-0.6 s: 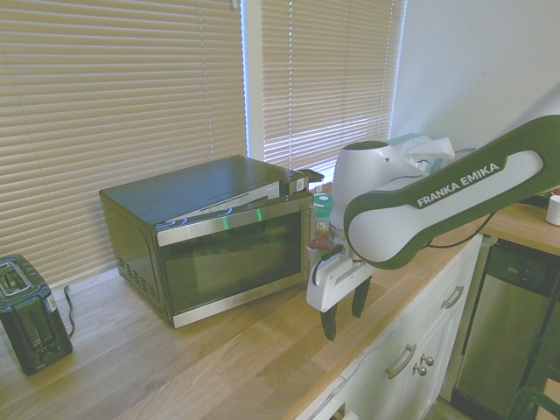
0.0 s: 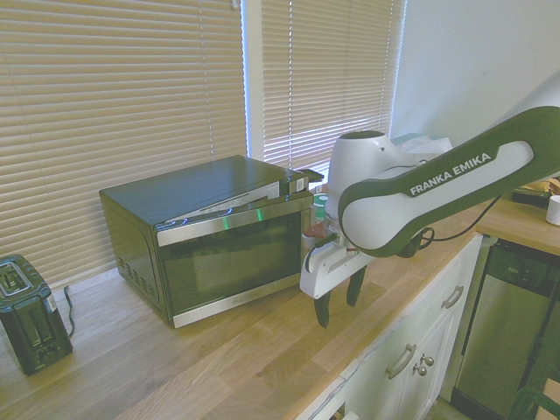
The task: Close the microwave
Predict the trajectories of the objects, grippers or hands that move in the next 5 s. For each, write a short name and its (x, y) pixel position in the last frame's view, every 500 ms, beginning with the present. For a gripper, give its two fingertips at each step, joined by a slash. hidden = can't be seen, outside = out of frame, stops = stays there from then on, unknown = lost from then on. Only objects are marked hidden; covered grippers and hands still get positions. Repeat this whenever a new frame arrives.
microwave door: (238, 258) (238, 258) (238, 258) (238, 258) (236, 255) (233, 252) (230, 249) stops
robot gripper: (324, 327)/(351, 306) (305, 306)/(333, 285) (287, 285)/(315, 264) (269, 265)/(298, 244) (254, 250)/(285, 231) (248, 241)/(279, 224) (248, 236)/(278, 220) (245, 239)/(274, 222) (250, 251)/(278, 233) (266, 266)/(293, 247) (284, 282)/(310, 261)

